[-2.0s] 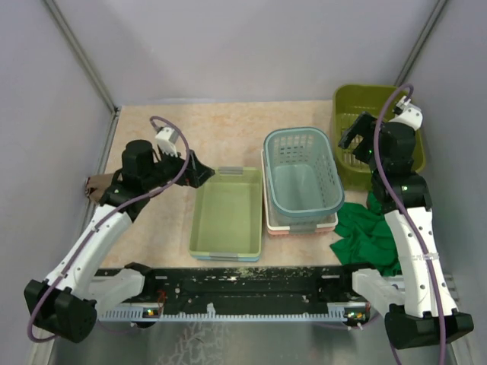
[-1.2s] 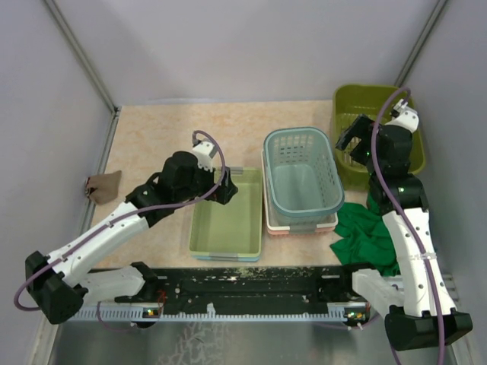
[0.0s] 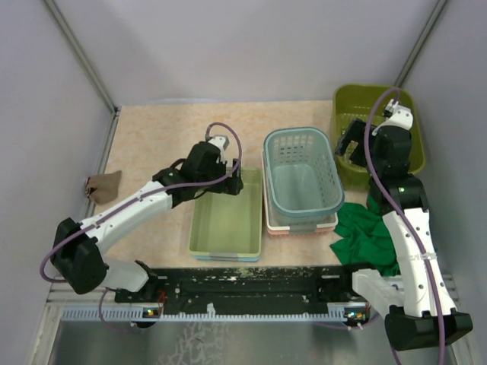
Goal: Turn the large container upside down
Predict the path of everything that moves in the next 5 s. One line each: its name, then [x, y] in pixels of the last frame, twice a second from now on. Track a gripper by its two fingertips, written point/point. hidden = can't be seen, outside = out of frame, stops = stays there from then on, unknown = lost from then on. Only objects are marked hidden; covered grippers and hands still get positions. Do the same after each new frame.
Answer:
light green shallow basket: [227, 213] [227, 213] [227, 213] [219, 211] [215, 211] [214, 210] [214, 204] [221, 187] [206, 121] [199, 116] [190, 123]
light blue shallow basket: [227, 216] [227, 216] [227, 216] [220, 214] [215, 213] [216, 212] [220, 209] stops
robot's left gripper: [217, 181]/[241, 185] [201, 176]/[226, 179] [217, 203]/[241, 206] [193, 193]/[217, 191] [227, 198]/[251, 201] [239, 206]/[250, 207] [248, 203]/[248, 203] [243, 181]/[243, 181] [212, 120]/[212, 120] [192, 88]/[192, 88] [178, 105]/[178, 105]

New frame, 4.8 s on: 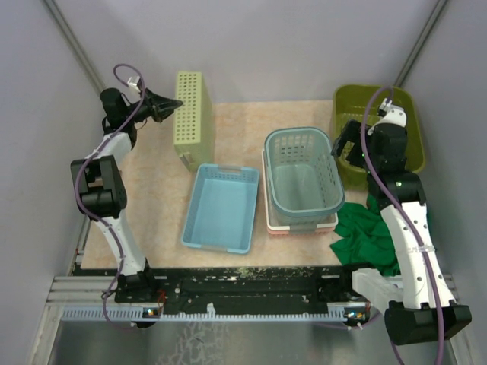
light green shallow basket: [194, 119] [182, 130] [172, 139] [170, 144] [169, 144] [163, 144] [156, 142] [155, 137] [157, 126] stops
robot's left gripper: [181, 103]/[181, 103] [165, 116]/[165, 116] [145, 138]/[147, 123] [119, 144]/[134, 128] [197, 133]/[219, 131] [182, 142]/[204, 140] [165, 163]/[190, 160] [159, 171]/[180, 162] [154, 139]/[174, 129] [214, 150]/[237, 149] [231, 195]/[254, 198]
robot's right gripper: [337, 141]/[366, 150] [337, 140]/[366, 150] [336, 138]/[365, 148] [336, 139]/[365, 149] [338, 140]/[367, 150] [340, 143]/[369, 154] [336, 144]/[364, 155] [331, 143]/[359, 153] [331, 146]/[359, 154] [309, 150]/[338, 153] [330, 148]/[361, 155]

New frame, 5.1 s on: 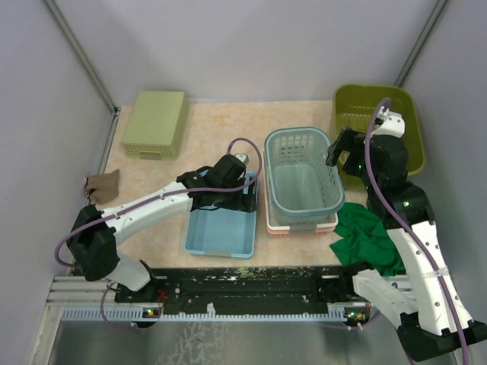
light blue shallow basket: [222, 213] [222, 213] [213, 197] [204, 181] [217, 175] [213, 176] [203, 176] [207, 177] [220, 180] [232, 182] [232, 182]
robot's left gripper: [233, 203]/[255, 206] [244, 213]/[259, 215] [245, 209]/[245, 209] [225, 176]/[225, 176] [223, 160]/[223, 160] [210, 163]/[210, 163] [192, 162]/[192, 162] [190, 163]/[190, 163] [184, 162]/[186, 158] [159, 190]/[173, 181] [178, 156]/[197, 150]

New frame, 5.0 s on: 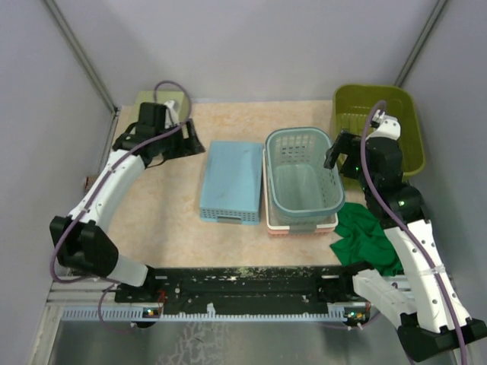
light blue shallow basket: [232, 182] [232, 182] [231, 200] [231, 215] [231, 215] [231, 215] [216, 215] [206, 216] [190, 217] [170, 217] [150, 218]
robot's left gripper: [182, 154]/[202, 149] [223, 131]/[241, 126] [220, 160]/[238, 158] [207, 159]/[230, 157] [235, 184]/[257, 185] [218, 195]/[238, 194] [190, 205]/[207, 201] [190, 192]/[207, 189] [232, 199]/[247, 196] [217, 211]/[233, 208] [187, 213]/[203, 208]
robot's right gripper: [329, 151]/[360, 159] [333, 156]/[364, 164] [341, 162]/[373, 172] [334, 155]/[365, 165] [336, 155]/[367, 165] [334, 156]/[365, 166] stops

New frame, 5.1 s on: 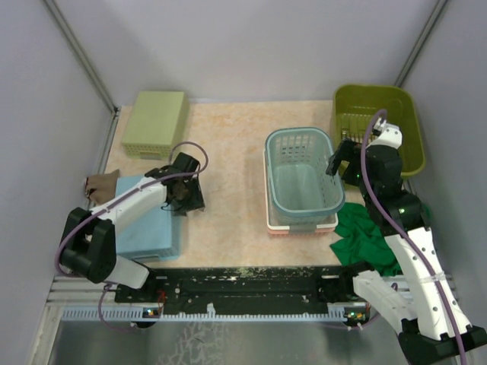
light blue shallow basket: [147, 218] [132, 219] [128, 220] [127, 220] stops
large teal perforated basket: [302, 175] [302, 175] [302, 175] [302, 175] [301, 168] [286, 139] [242, 124] [221, 152] [200, 179] stops
robot's left gripper: [186, 213]/[201, 209] [162, 209]/[176, 201] [183, 207]/[198, 201] [169, 223]/[183, 215] [176, 188]/[190, 180] [187, 165]/[200, 159] [142, 152]/[156, 139] [146, 156]/[162, 141] [154, 166]/[171, 153] [164, 190]/[177, 174] [170, 190]/[181, 174]
robot's right gripper: [332, 158]/[363, 166] [329, 158]/[359, 166] [276, 167]/[305, 166] [263, 172]/[279, 171] [271, 175]/[273, 175] [275, 124]/[277, 124] [213, 128]/[215, 128] [191, 166]/[192, 167] [211, 163]/[230, 168] [208, 170]/[227, 161] [215, 180]/[228, 171]

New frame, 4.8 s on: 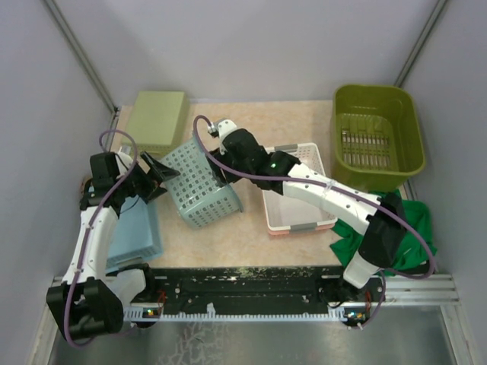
large teal perforated basket: [199, 181] [201, 179] [205, 173] [206, 167] [213, 163] [220, 161] [223, 157] [222, 149] [214, 126] [211, 117] [210, 114]
robot's left gripper: [167, 189]/[179, 173] [171, 189]/[182, 173] [174, 169]/[182, 156] [181, 159]/[187, 146] [179, 151]/[185, 139] [179, 152]/[186, 140] [179, 152]/[186, 140] [179, 154]/[186, 141] [179, 156]/[186, 142] [177, 158]/[185, 145] [175, 158]/[184, 146]
robot's right gripper: [214, 175]/[229, 165] [219, 180]/[223, 177] [227, 172]/[232, 171] [224, 171]/[226, 173] [232, 169]/[233, 170] [240, 168]/[241, 169] [250, 168]/[251, 170] [249, 157]/[250, 159] [237, 137]/[239, 139] [232, 126]/[233, 128] [235, 138]/[246, 148]

